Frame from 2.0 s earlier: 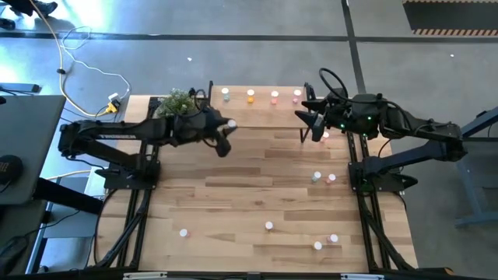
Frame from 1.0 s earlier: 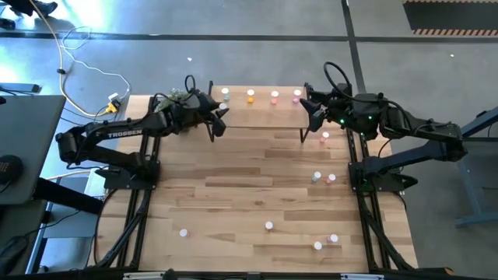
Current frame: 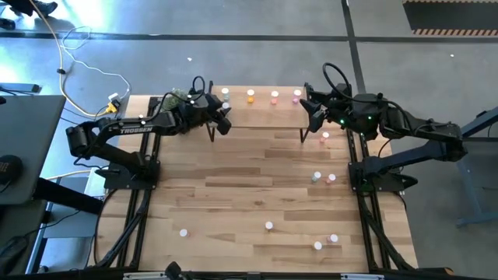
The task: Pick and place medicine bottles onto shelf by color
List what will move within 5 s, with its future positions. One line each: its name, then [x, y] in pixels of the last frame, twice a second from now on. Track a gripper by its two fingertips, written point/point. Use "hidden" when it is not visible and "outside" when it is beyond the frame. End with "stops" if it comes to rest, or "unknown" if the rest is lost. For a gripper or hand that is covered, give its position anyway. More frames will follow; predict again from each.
robot's left gripper: [226, 104]/[230, 108] [226, 105]/[230, 109] [224, 103]/[230, 110] [222, 100]/[230, 108] [216, 91]/[224, 100] [226, 129]/[228, 140] [226, 153]/[225, 165] [226, 160]/[224, 172] [221, 156]/[218, 169] [215, 151]/[212, 165] [215, 153]/[212, 166]
robot's right gripper: [300, 100]/[308, 93] [300, 100]/[308, 93] [300, 100]/[309, 93] [300, 100]/[309, 93] [295, 115]/[302, 108] [290, 161]/[296, 152] [304, 198]/[307, 186] [302, 217]/[304, 204] [283, 235]/[286, 223] [272, 235]/[276, 223] [267, 229]/[271, 218]

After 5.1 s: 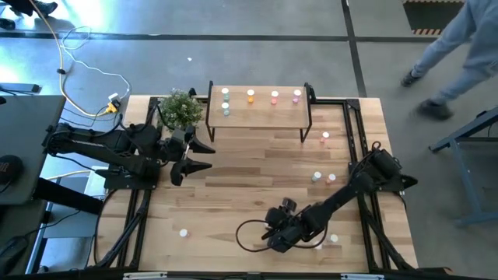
orange medicine bottle: [268, 226] [268, 226] [268, 226] [265, 226] [253, 202] [243, 160] [247, 123] [251, 111] stops
robot's left gripper: [215, 153]/[212, 166] [215, 154]/[212, 167] [215, 154]/[212, 167] [214, 148]/[212, 161] [210, 141]/[209, 154] [209, 131]/[210, 144] [207, 122]/[210, 134] stops
robot's right gripper: [266, 228]/[271, 217] [264, 229]/[268, 218] [265, 227]/[267, 223] [263, 228]/[264, 223] [248, 204]/[250, 200] [236, 162]/[239, 158] [244, 122]/[246, 118] [248, 115]/[250, 111] stops

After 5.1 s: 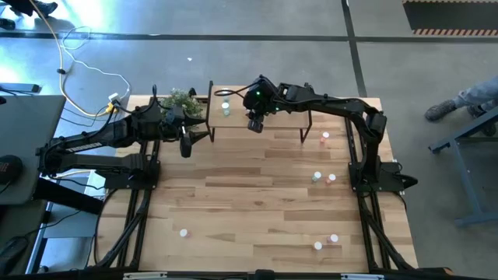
robot's left gripper: [206, 121]/[209, 133] [206, 122]/[209, 133] [206, 123]/[209, 134] [206, 125]/[208, 136] [196, 165]/[194, 176] [181, 200]/[175, 213] [177, 212]/[171, 224] [181, 221]/[176, 234] [186, 228]/[182, 241] [190, 228]/[186, 240] [189, 232]/[186, 240]
robot's right gripper: [246, 115]/[248, 108] [247, 115]/[250, 105] [247, 114]/[250, 104] [248, 108]/[252, 99] [257, 107]/[262, 99] [264, 110]/[269, 104] [263, 112]/[269, 106] stops

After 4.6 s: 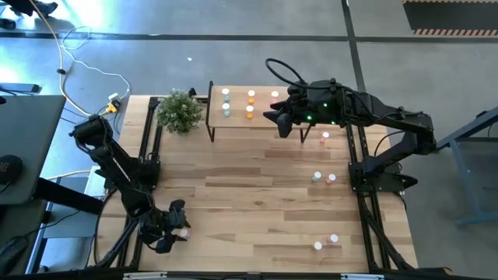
purple medicine bottle: [185, 233] [186, 234] [186, 235] [198, 220] [211, 197] [221, 173] [224, 161] stops
robot's left gripper: [190, 228]/[186, 240] [189, 232]/[186, 240] [189, 234]/[187, 240] [200, 225]/[198, 231] [214, 194]/[213, 201] [224, 166]/[225, 172] [227, 155]/[228, 161] stops
robot's right gripper: [264, 114]/[270, 107] [265, 115]/[271, 108] [265, 115]/[271, 108] [265, 123]/[270, 116] [264, 136]/[269, 128] [252, 153]/[255, 142] [238, 162]/[238, 151] [228, 166]/[229, 155] [226, 165]/[226, 158] stops

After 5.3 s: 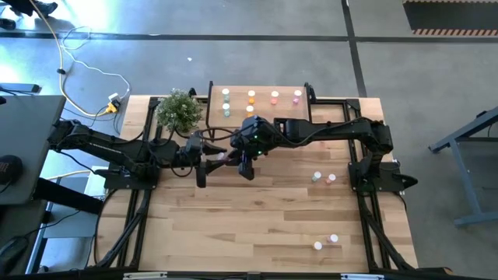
purple medicine bottle: [225, 158] [226, 156] [235, 147] [253, 129] [274, 109] [292, 93] [301, 93] [303, 104] [297, 111] stops
robot's left gripper: [227, 151]/[228, 161] [226, 145]/[229, 159] [225, 136]/[229, 151] [219, 121]/[224, 135] [216, 113]/[222, 127] [214, 107]/[221, 120] [213, 104]/[221, 117] [211, 102]/[220, 115] [208, 98]/[218, 112] stops
robot's right gripper: [227, 164]/[227, 160] [229, 163]/[229, 159] [236, 153]/[237, 148] [253, 130]/[254, 125] [284, 99]/[286, 95] [292, 98]/[294, 94] [296, 99]/[299, 96] [299, 108]/[304, 106] [293, 112]/[298, 112] [292, 115]/[296, 115] [289, 112]/[293, 112]

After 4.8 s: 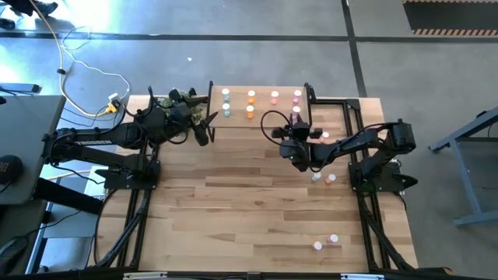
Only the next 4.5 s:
robot's right gripper: [291, 113]/[296, 114] [289, 111]/[294, 111] [287, 111]/[292, 111] [286, 112]/[291, 111] [285, 112]/[292, 111] [284, 112]/[291, 111] [282, 110]/[292, 110] [283, 107]/[294, 107] [284, 106]/[295, 105] [286, 104]/[296, 103]

